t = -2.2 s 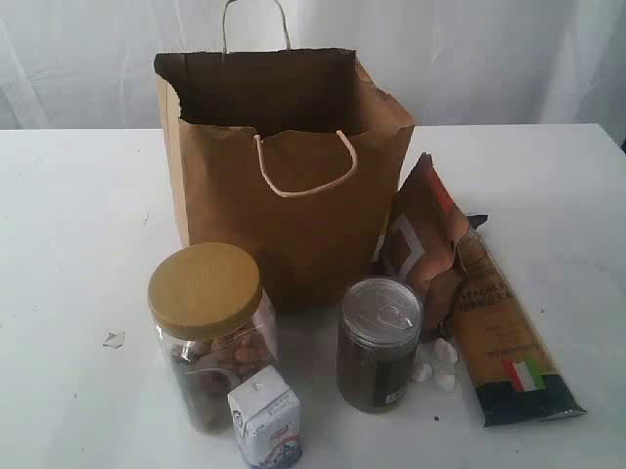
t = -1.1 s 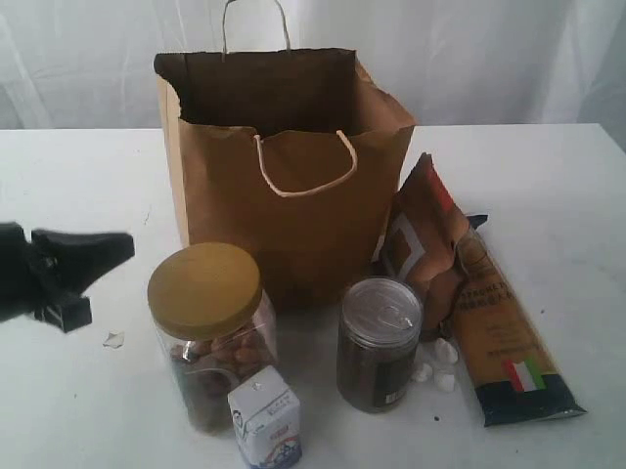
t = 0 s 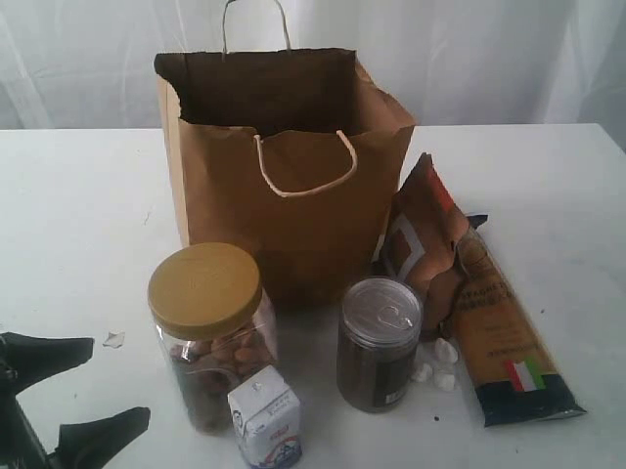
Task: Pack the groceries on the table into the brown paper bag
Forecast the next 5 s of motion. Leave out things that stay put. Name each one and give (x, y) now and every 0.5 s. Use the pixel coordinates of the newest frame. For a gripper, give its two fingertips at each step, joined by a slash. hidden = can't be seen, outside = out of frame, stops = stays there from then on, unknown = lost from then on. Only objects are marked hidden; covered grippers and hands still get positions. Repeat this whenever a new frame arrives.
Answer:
clear nut jar with gold lid: (213, 335) (213, 335) (214, 334) (218, 323) (216, 308) (220, 308) (225, 306) (230, 303) (223, 296) (208, 280) (178, 205)
brown paper bag: (283, 178) (283, 178) (283, 178) (284, 173) (285, 167) (284, 166) (283, 165) (282, 164) (280, 161) stops
robot's left gripper: (94, 348)/(150, 408) (135, 298)/(179, 378) (146, 320)/(186, 395) (181, 308)/(215, 385) (177, 282)/(218, 349) (184, 292)/(218, 359) (182, 288)/(220, 350) (191, 281)/(227, 346) (193, 281)/(228, 347) (189, 244)/(223, 322) (164, 185)/(208, 269)

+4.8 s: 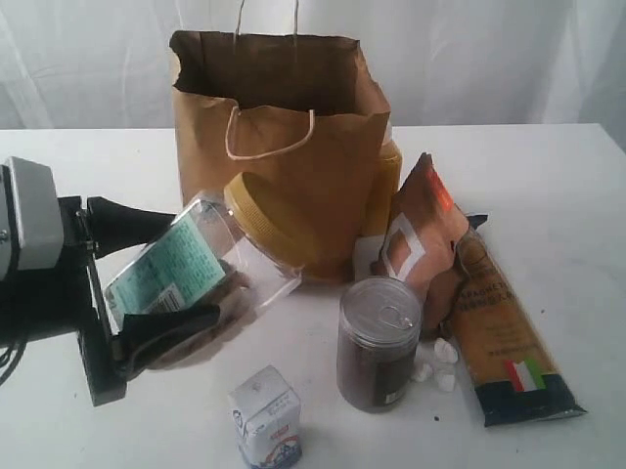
clear nut jar with gold lid: (206, 272) (135, 106) (100, 18) (154, 7) (231, 16) (270, 30) (276, 42) (268, 42) (270, 62) hidden hidden
brown paper bag: (278, 157) (278, 157) (277, 159) (277, 159) (277, 159) (277, 159) (275, 160) (273, 161) (270, 160) (260, 149) (257, 147)
robot's left gripper: (183, 224)/(219, 305) (67, 45)/(139, 119) outside outside outside outside outside/(295, 20) outside/(283, 10) outside/(285, 6) outside/(289, 8) outside/(288, 12)

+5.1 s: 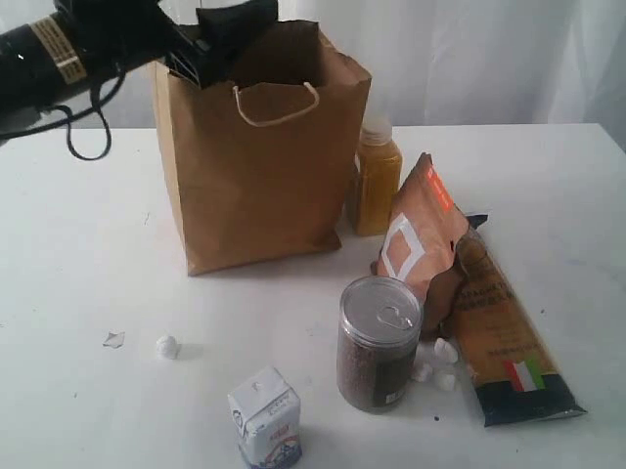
robot's left gripper: outside outside/(40, 45) outside (2, 134)/(6, 133) outside outside outside outside outside stops
robot's right gripper: outside outside outside outside outside (598, 204)/(606, 202) (439, 328)/(443, 322) (393, 365)/(421, 290) (356, 352)/(407, 285) (354, 312)/(409, 250) (350, 320)/(404, 260)

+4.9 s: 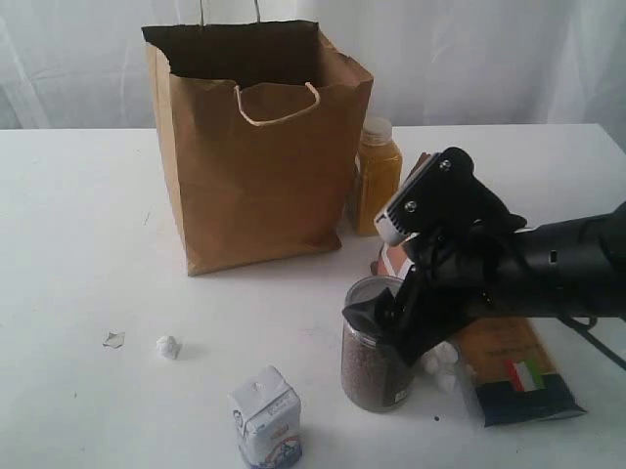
dark can with silver pull-tab lid: (380, 344) (380, 344) (379, 343) (366, 316) (305, 183) (245, 49) (263, 51) (282, 53) (301, 56) (316, 64) (319, 66)
robot's right gripper: (352, 318)/(406, 257) (350, 333)/(402, 275) (352, 350)/(394, 301) (339, 334)/(381, 282) (304, 209)/(360, 165) outside outside outside (271, 19)/outside (289, 43)/(347, 18) (279, 46)/(337, 22)

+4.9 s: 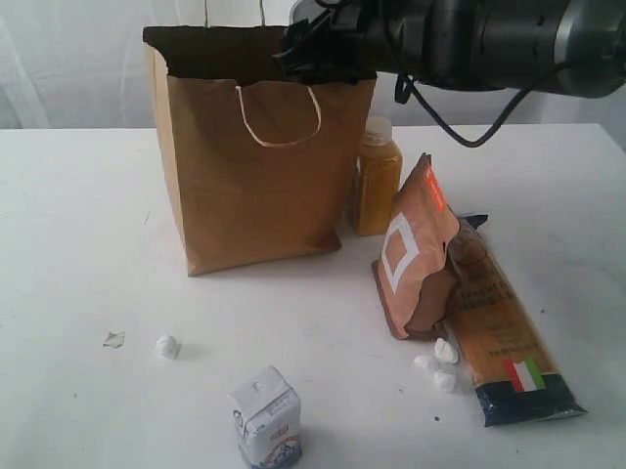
robot's right gripper: (284, 46)/(342, 22) (266, 47)/(345, 14) (258, 25)/(341, 0) outside (534, 114)/outside (435, 59)/(536, 33) (387, 62)/(448, 68) (377, 90)/(442, 76) (342, 125)/(408, 105) (350, 135)/(392, 130) (338, 163)/(381, 152)

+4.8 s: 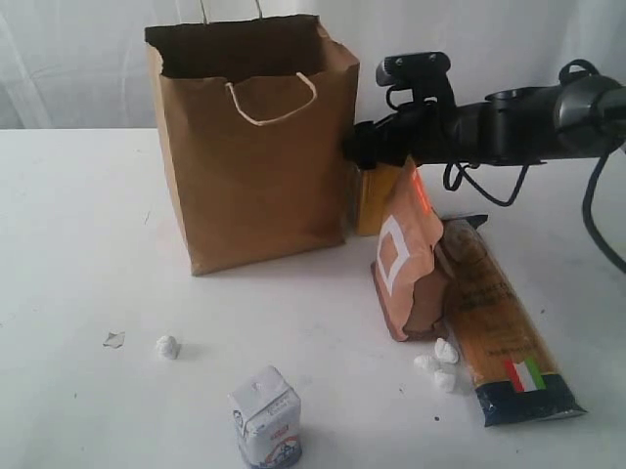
yellow bottle with white cap: (375, 178) (377, 170) (392, 140) (464, 77) (491, 18) hidden (235, 8) (254, 20) (281, 36) (298, 47) hidden
brown paper bag: (255, 145) (255, 145) (255, 145) (255, 145) (255, 145) (255, 145) (255, 145) (255, 145) (255, 145) (263, 151) (288, 170)
brown pouch with white square: (411, 252) (411, 252) (412, 252) (412, 252) (412, 252) (412, 252) (412, 252) (412, 252) (412, 252) (430, 256) (483, 269)
robot's right gripper: (340, 148)/(384, 142) (347, 165)/(381, 156) (370, 123)/(407, 112) (452, 18)/(487, 29) outside outside outside outside (251, 21)/outside (253, 21)/outside (251, 18)/outside

